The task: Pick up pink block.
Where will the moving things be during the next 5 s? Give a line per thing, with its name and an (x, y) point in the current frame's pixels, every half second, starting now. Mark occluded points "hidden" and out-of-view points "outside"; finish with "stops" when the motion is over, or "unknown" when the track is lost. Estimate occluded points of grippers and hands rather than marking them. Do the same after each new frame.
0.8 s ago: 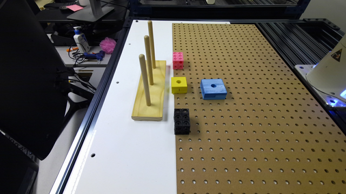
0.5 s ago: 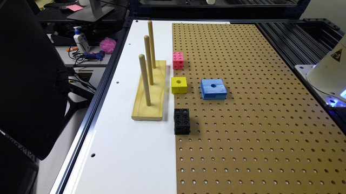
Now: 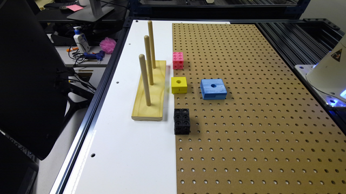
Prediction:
gripper: outside outside outside (197, 9) (195, 23) (193, 34) (187, 32) (182, 48) (182, 57) (181, 58) (181, 63)

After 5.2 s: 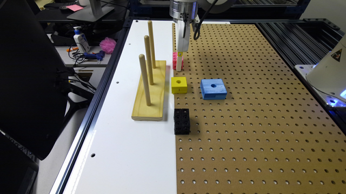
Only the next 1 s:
pink block: (178, 61) (178, 61) (178, 51)
gripper: (180, 63) (180, 63) (179, 55)

